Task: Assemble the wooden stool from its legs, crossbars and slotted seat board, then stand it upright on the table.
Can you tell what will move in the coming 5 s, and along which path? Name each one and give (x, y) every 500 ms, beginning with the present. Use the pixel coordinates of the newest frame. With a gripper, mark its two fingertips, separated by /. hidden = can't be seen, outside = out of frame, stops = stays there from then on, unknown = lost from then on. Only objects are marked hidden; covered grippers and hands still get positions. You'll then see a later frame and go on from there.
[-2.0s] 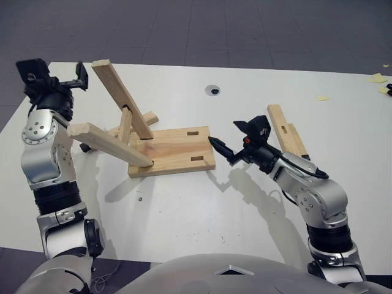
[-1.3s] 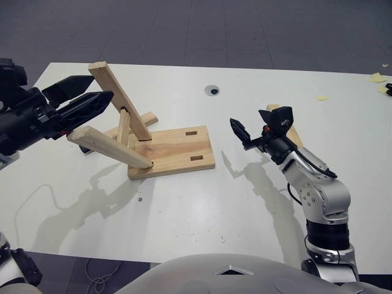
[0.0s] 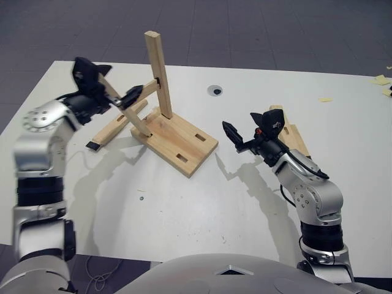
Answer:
wooden stool seat with two attached legs: (162, 119) (194, 115) (193, 115) (189, 115) (187, 117) stops
short wooden crossbar: (301, 142) (301, 142) hidden (301, 142) (301, 142) (301, 142) (301, 142) (301, 142) (300, 142) (300, 143) (334, 83)
left gripper: (143, 86)/(112, 67) (184, 74)/(158, 60) (134, 9)/(108, 13) (91, 49)/(60, 58) (99, 69)/(65, 71) (106, 86)/(69, 85) (95, 82)/(55, 82) (98, 84)/(58, 84) (104, 90)/(66, 90) (110, 95)/(73, 95) (110, 47)/(70, 47)
right gripper: (222, 122)/(250, 113) (226, 124)/(254, 115) (255, 127)/(287, 119) (241, 153)/(260, 134) (244, 147)/(267, 137) (220, 151)/(243, 137) (262, 126)/(291, 119) (280, 128)/(308, 125) (287, 139)/(311, 137) (293, 150)/(315, 149) (324, 96)/(344, 95)

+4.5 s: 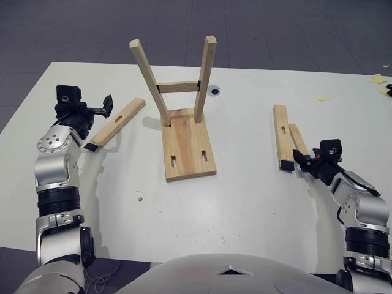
short wooden crossbar: (300, 143) (334, 83) (367, 23) (258, 13) (211, 47) (207, 54) (213, 51) hidden (105, 84) (108, 93) (112, 100)
left gripper: (110, 95)/(73, 95) (110, 47)/(70, 47) (109, 0)/(67, 0) (220, 7)/(203, 8) (246, 26)/(227, 26) (226, 34)/(216, 33) (221, 34)/(214, 32) outside (110, 75)/(103, 71) (113, 84)/(106, 80) (116, 91)/(109, 88)
right gripper: (293, 150)/(315, 149) (324, 96)/(344, 95) (355, 42)/(374, 40) (254, 34)/(275, 26) (216, 74)/(233, 65) (213, 80)/(229, 69) (216, 80)/(235, 68) (217, 87)/(245, 66) (231, 88)/(270, 66) (235, 89)/(277, 68) (236, 88)/(278, 68)

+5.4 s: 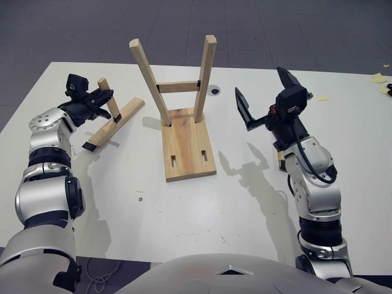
wooden stool seat with two attached legs: (184, 118) (184, 118) (184, 118) (184, 118) (187, 119) (200, 128) stops
slotted wooden leg: (115, 124) (115, 124) (114, 124) (118, 125) (128, 129) (140, 138) stops
short wooden crossbar: (110, 100) (110, 99) (108, 99) (111, 101) (123, 107) (138, 116) stops
left gripper: (114, 91)/(107, 88) (114, 90)/(107, 87) (112, 90)/(105, 87) (115, 92)/(108, 89) (127, 99)/(120, 95) (143, 108)/(136, 104) (142, 111)/(135, 108) (143, 108)/(133, 104) (146, 103)/(131, 98) (148, 98)/(130, 92) (143, 21)/(107, 11)

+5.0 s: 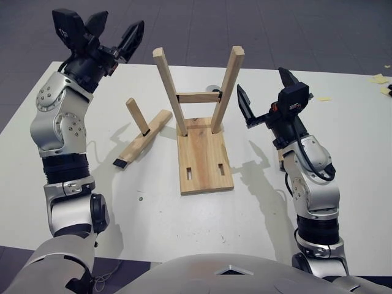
left gripper: (143, 21)/(107, 11) (159, 55)/(131, 50) (161, 60)/(134, 54) (162, 68)/(135, 61) (162, 70)/(135, 63) (157, 72)/(128, 64) (145, 95)/(117, 85) (134, 119)/(106, 105) (135, 131)/(114, 120) (136, 144)/(121, 134) (130, 60)/(116, 56)
right gripper: (238, 85)/(279, 68) (237, 85)/(278, 68) (237, 85)/(278, 68) (236, 86)/(277, 69) (236, 87)/(277, 70) (236, 88)/(277, 70) (237, 92)/(277, 76) (238, 97)/(277, 81) (237, 96)/(277, 80) (237, 95)/(276, 79) (286, 38)/(313, 32)

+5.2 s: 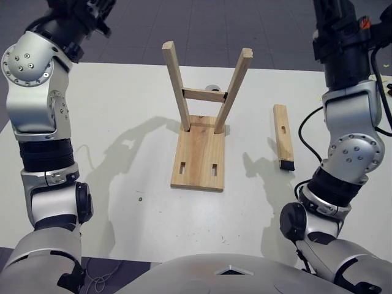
wooden stool seat with two attached legs: (202, 126) (202, 126) (202, 126) (202, 126) (202, 126) (202, 126) (206, 126) (210, 127) (214, 127) (214, 121) (215, 116)
slotted wooden leg: hidden (247, 17) (255, 29) (260, 37) (270, 62) (281, 96) (284, 107) (286, 113) (287, 119) (282, 114) (277, 111)
short wooden crossbar: hidden (244, 1) (249, 7) (240, 16) (245, 50) (258, 98) (259, 115) (258, 124) (257, 134) (251, 127) (245, 121)
left gripper: (126, 0)/(110, 0) (221, 61)/(205, 36) (225, 72)/(211, 47) (223, 81)/(211, 56) (203, 116)/(190, 91) (174, 165)/(158, 138) (176, 170)/(159, 143) (187, 163)/(168, 137) (198, 157)/(177, 132) (202, 161)/(182, 135) (205, 164)/(187, 138)
right gripper: (318, 0)/(337, 0) (296, 0)/(309, 0) (283, 0)/(295, 0) (282, 0)/(292, 0) (282, 26)/(291, 28) (283, 66)/(292, 69) (283, 81)/(291, 83) (281, 89)/(289, 89) (280, 97)/(288, 96) (275, 92)/(284, 91) (272, 87)/(281, 87)

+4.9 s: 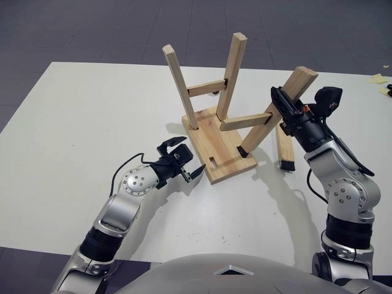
wooden stool seat with two attached legs: (214, 116) (216, 114) (218, 112) (219, 109) (219, 108) (219, 107) (219, 107) (219, 108) (219, 108) (218, 106) (217, 104)
slotted wooden leg: (277, 111) (277, 109) (276, 108) (276, 101) (276, 95) (274, 99) (273, 103) (271, 114) (269, 116) (268, 110) (268, 105)
short wooden crossbar: (246, 122) (244, 120) (242, 117) (241, 111) (240, 105) (239, 108) (238, 111) (236, 124) (235, 126) (236, 121) (237, 118)
right gripper: (272, 87)/(281, 87) (272, 85)/(281, 86) (272, 84)/(281, 85) (272, 77)/(281, 79) (271, 71)/(281, 73) (270, 75)/(279, 77) (268, 79)/(277, 81) (265, 94)/(275, 94) (261, 100)/(278, 98) (271, 57)/(294, 60) (283, 14)/(307, 23)

